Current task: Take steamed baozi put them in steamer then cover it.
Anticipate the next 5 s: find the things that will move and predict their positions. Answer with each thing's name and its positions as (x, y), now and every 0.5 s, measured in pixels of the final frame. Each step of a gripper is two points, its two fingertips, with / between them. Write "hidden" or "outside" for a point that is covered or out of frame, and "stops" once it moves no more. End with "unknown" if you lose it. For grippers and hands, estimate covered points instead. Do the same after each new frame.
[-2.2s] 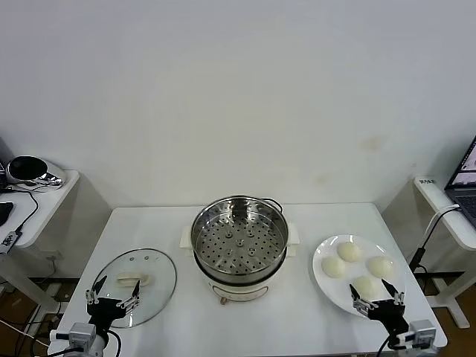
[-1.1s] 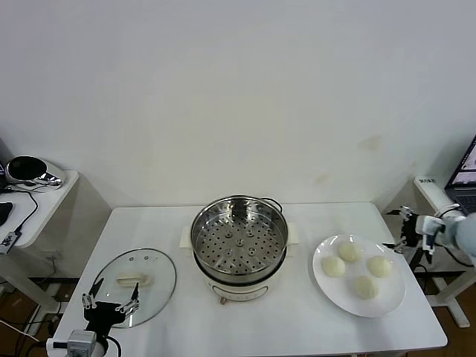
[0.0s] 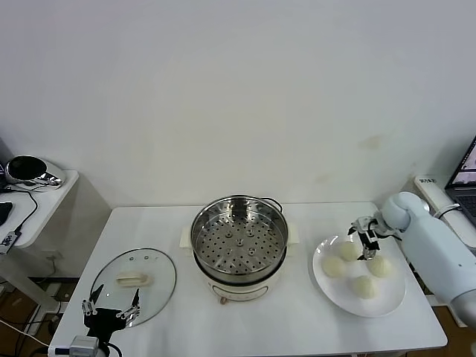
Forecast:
white baozi: (350, 251) (348, 250) (350, 243) (326, 222) (281, 195) (255, 192) (244, 205) (237, 214) (237, 218) stops
robot's left gripper: (101, 269)/(136, 274) (102, 270)/(137, 275) (103, 269)/(138, 274) (106, 263)/(141, 268) (100, 256)/(137, 261) (96, 254)/(134, 259) (97, 256)/(135, 260) (96, 257)/(134, 261) (98, 256)/(136, 260) (100, 252)/(138, 256) (107, 256)/(143, 260)
robot's right gripper: (348, 224)/(356, 248) (346, 228)/(352, 249) (348, 225)/(352, 240) (330, 186)/(335, 202) (262, 166)/(274, 182) (230, 184)/(250, 192) (226, 198)/(246, 203) (225, 206)/(245, 211) (220, 200)/(246, 208) (247, 156)/(268, 176) (312, 172)/(322, 199)

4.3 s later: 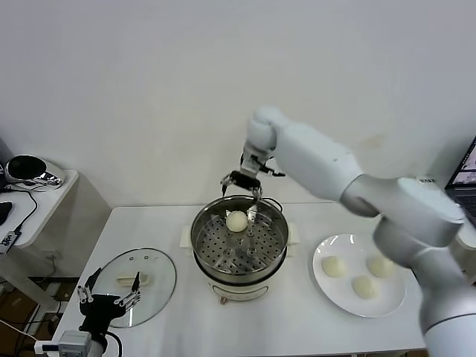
white baozi: (333, 266) (333, 266) (333, 266) (333, 266) (333, 266) (333, 266) (333, 266) (335, 263) (332, 246) (305, 228) (260, 228)
robot's left gripper: (98, 252)/(136, 256) (104, 253)/(141, 257) (107, 260)/(143, 264) (108, 266)/(144, 270) (107, 268)/(143, 271) (107, 268)/(142, 272) (108, 268)/(143, 271) (108, 268)/(143, 272) (108, 266)/(143, 270) (102, 258)/(138, 262) (101, 257)/(137, 261)
robot's right gripper: (227, 174)/(251, 189) (290, 155)/(304, 182) (328, 199)/(335, 226) (336, 227)/(341, 254) (333, 237)/(338, 263) (331, 240)/(334, 265) (332, 243)/(335, 268) (336, 246)/(338, 263) (335, 224)/(337, 242) (294, 201)/(297, 220) (248, 210)/(253, 228)

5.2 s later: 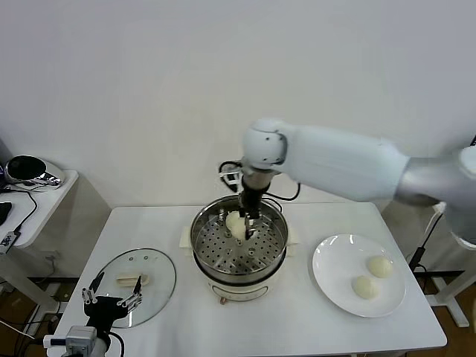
white baozi: (242, 228) (230, 234) (218, 240) (213, 242) stops
white baozi: (364, 287) (364, 287) (364, 287) (364, 287) (364, 287) (364, 287) (364, 287) (364, 287) (365, 286) (368, 283) (349, 240)
robot's left gripper: (101, 257)/(138, 260) (102, 256)/(138, 260) (104, 257)/(140, 260) (106, 258)/(141, 261) (110, 262)/(145, 266) (111, 268)/(146, 271) (110, 269)/(145, 272) (110, 270)/(144, 273) (110, 271)/(145, 274) (111, 271)/(146, 274) (111, 267)/(145, 269)
robot's right gripper: (237, 214)/(241, 232) (217, 224)/(221, 241) (211, 225)/(215, 244) (228, 206)/(233, 232) (306, 197)/(313, 224) (352, 234)/(362, 262) (364, 254)/(374, 282) (363, 262)/(372, 290) (361, 263)/(369, 289) (365, 265)/(370, 281) (338, 217)/(343, 231)

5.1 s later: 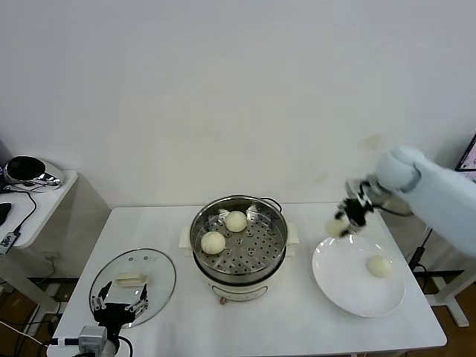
white baozi: (337, 227) (267, 196) (243, 220) (237, 242) (237, 257) (236, 261) stops
robot's left gripper: (109, 266)/(144, 269) (103, 264)/(139, 265) (99, 262)/(136, 262) (97, 261)/(134, 260) (98, 261)/(134, 260) (100, 259)/(136, 259) (102, 257)/(138, 258) (104, 260)/(140, 261) (105, 268)/(141, 269) (104, 269)/(140, 271) (105, 272)/(141, 274)
robot's right gripper: (324, 203)/(330, 218) (250, 183)/(264, 194) (228, 213)/(245, 216) (227, 238)/(244, 236) (227, 255)/(244, 252) (217, 249)/(247, 246) (249, 192)/(277, 208) (335, 189)/(346, 217) (373, 230)/(379, 257) (381, 241)/(387, 268) (377, 239)/(383, 266)

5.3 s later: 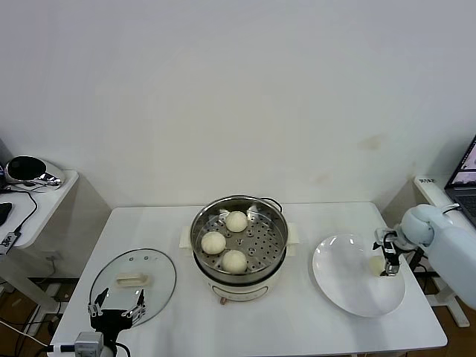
white baozi: (380, 266) (380, 264) (381, 261) (373, 248) (333, 220) (292, 210) (262, 218) (261, 230) (265, 234) stops
robot's left gripper: (105, 273)/(140, 274) (106, 273)/(141, 275) (109, 272)/(144, 273) (109, 269)/(143, 270) (103, 261)/(139, 262) (96, 259)/(133, 261) (97, 259)/(133, 260) (100, 259)/(136, 260) (103, 259)/(139, 260) (107, 256)/(142, 256) (119, 258)/(153, 257)
robot's right gripper: (375, 239)/(382, 265) (376, 242)/(382, 264) (379, 241)/(384, 259) (371, 232)/(376, 248) (325, 198)/(331, 213) (270, 191)/(276, 206) (256, 202)/(262, 217) (256, 216)/(261, 231) (258, 215)/(266, 235) (268, 187)/(272, 214) (304, 166)/(296, 193)

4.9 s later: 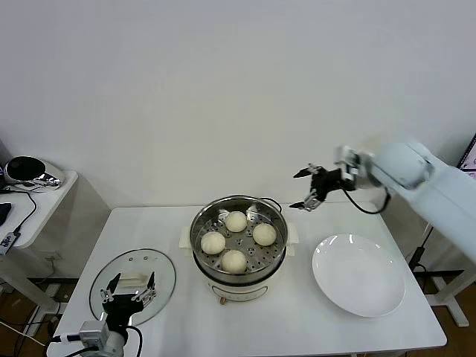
robot's left gripper: (117, 258)/(150, 257) (120, 256)/(154, 258) (114, 245)/(145, 256) (124, 247)/(138, 266) (121, 254)/(129, 273) (112, 251)/(121, 269) (115, 245)/(125, 264) (117, 239)/(128, 257) (118, 234)/(129, 251) (122, 236)/(129, 248) (125, 246)/(126, 248)
robot's right gripper: (295, 167)/(289, 195) (336, 168)/(315, 188) (375, 222)/(347, 227) (390, 245)/(362, 245) (395, 253)/(366, 252) (395, 258)/(366, 257) (394, 260)/(365, 260) (394, 263)/(364, 262) stops

